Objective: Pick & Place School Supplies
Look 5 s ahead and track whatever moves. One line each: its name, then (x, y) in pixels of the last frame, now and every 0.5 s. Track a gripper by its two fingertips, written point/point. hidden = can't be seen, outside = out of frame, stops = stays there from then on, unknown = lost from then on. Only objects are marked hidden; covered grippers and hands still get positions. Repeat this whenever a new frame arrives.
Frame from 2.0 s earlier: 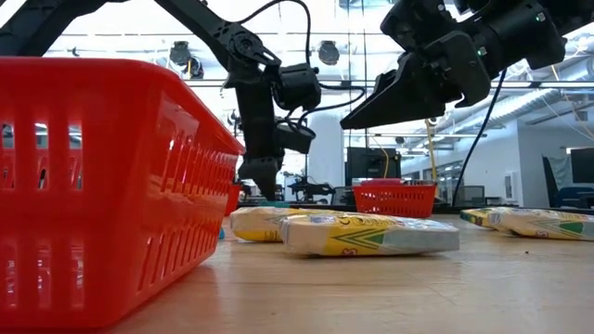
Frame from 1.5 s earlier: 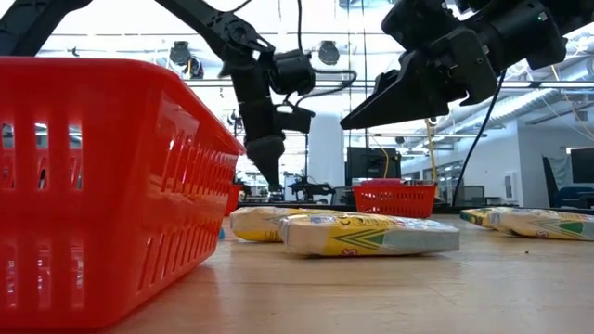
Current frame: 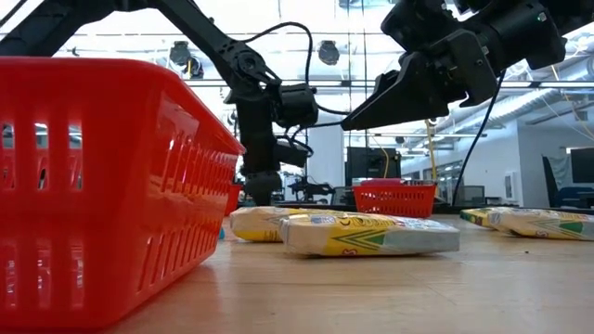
small teal item: (266, 207) (252, 182) hidden hidden hidden hidden hidden hidden hidden hidden hidden
robot's left gripper: (268, 205)/(268, 207) (262, 178)/(263, 180) (244, 172)/(245, 173) (217, 190)/(217, 191) (224, 193)/(230, 198) (283, 106)/(288, 102) (281, 89)/(282, 80) (242, 133)/(230, 123) (202, 172)/(182, 164) (217, 212)/(193, 214) (218, 227)/(192, 232)
robot's right gripper: (354, 121)/(346, 124) (355, 122)/(346, 125) (360, 127)/(351, 130) (364, 128)/(353, 131) (365, 128)/(354, 131) (365, 126)/(353, 129) (364, 117)/(351, 121) (373, 97)/(356, 108) (378, 97)/(361, 109) (377, 103)/(361, 113) (379, 106)/(362, 116)

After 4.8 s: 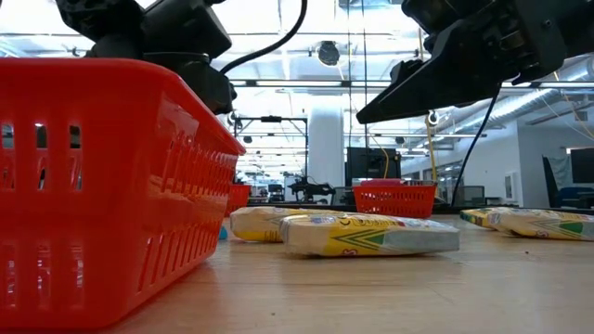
small teal item: (213, 231) (221, 229) (222, 228) (255, 181) (233, 156) hidden hidden hidden hidden hidden hidden
robot's left gripper: (216, 220)/(189, 223) (223, 228)/(210, 231) (236, 221)/(230, 224) (262, 172)/(261, 175) (241, 153)/(241, 154) (223, 158)/(224, 160) (213, 170)/(216, 170) (219, 164)/(226, 163) (250, 96)/(246, 88) (233, 122)/(232, 118) (208, 136)/(205, 132)
robot's right gripper: (379, 106)/(362, 116) (380, 107)/(363, 117) (382, 111)/(364, 120) (384, 114)/(366, 122) (388, 112)/(368, 120) (387, 110)/(367, 118) (387, 110)/(367, 118) (376, 104)/(361, 111) (328, 54)/(333, 54) (330, 147)/(327, 153) (325, 207)/(321, 206)

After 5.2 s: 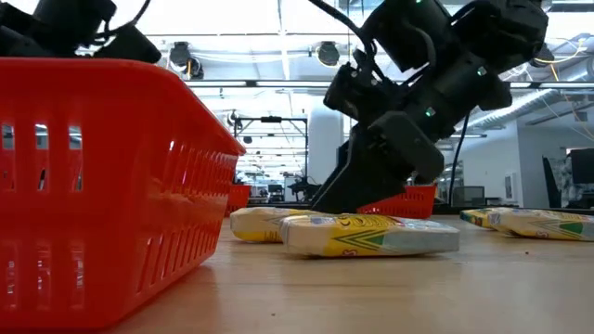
yellow crayon box: (369, 235) (369, 235) (369, 235) (369, 235) (369, 235) (369, 235) (369, 235) (369, 235) (369, 235) (372, 236) (388, 237)
yellow crayon box: hidden hidden hidden hidden hidden (252, 66) (132, 61) (46, 106) (45, 252) (45, 262) (45, 262)
robot's right gripper: (318, 215)/(317, 209) (320, 188)/(321, 186) (326, 214)/(328, 207) (312, 243)/(315, 234) (315, 217)/(315, 214) (252, 78)/(252, 81) (74, 15)/(83, 28) (57, 57)/(86, 89) (157, 70)/(172, 87) (285, 192)/(277, 182) (303, 233)/(297, 219)

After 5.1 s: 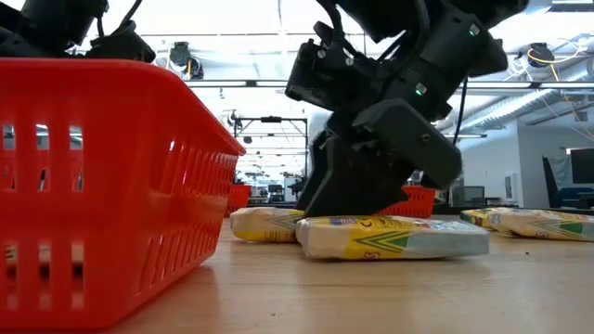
yellow crayon box: (290, 225) (286, 215) (247, 81) (133, 37) (63, 82) (52, 155) (42, 227) stops
yellow crayon box: (506, 219) (506, 219) (506, 219) (506, 219) (506, 219) (506, 219) (506, 219) (505, 219) (504, 219) (460, 183) (386, 124)
robot's right gripper: (302, 237)/(298, 225) (291, 216)/(291, 213) (255, 58)/(257, 61) outside (84, 94)/(92, 104) (101, 56)/(129, 86) (327, 120)/(320, 118) (472, 180)/(461, 176) (519, 227)/(502, 222) (486, 222)/(484, 221) (437, 172)/(436, 173)

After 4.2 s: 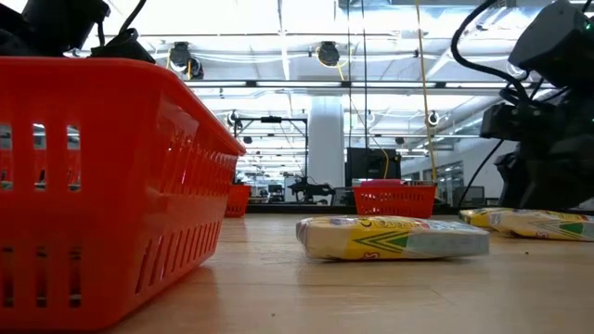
yellow crayon box: (504, 219) (430, 159) (356, 100) (262, 51) (88, 48) (51, 102) (46, 169) stops
yellow crayon box: (548, 225) (548, 225) (548, 225) (548, 225) (548, 225) (548, 225) (548, 225) (548, 225) (548, 225) (541, 221) (473, 154)
robot's right gripper: (513, 232)/(499, 225) (471, 211)/(469, 211) (405, 120)/(404, 122) (242, 30)/(242, 37) (87, 30)/(92, 43) (78, 15)/(96, 64) (199, 86)/(204, 102) (433, 158)/(416, 161) (545, 219)/(520, 219) (500, 237)/(492, 235) (434, 157)/(431, 160)

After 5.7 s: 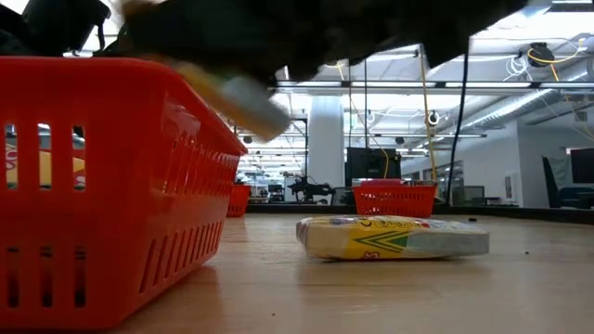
yellow crayon box: (393, 238) (393, 238) (393, 238) (393, 238) (393, 238) (389, 235) (371, 220) (329, 133) (240, 21) (170, 4) (137, 6)
yellow crayon box: (46, 169) (46, 169) (56, 176) (56, 182) stops
yellow crayon box: (204, 72) (111, 48) (51, 97) (51, 113) stops
robot's right gripper: (149, 22)/(152, 34) outside (10, 43)/(22, 59) outside/(35, 88) outside/(189, 33) (391, 246)/(354, 231) (355, 252)/(349, 248) (313, 142)/(312, 142) outside outside outside

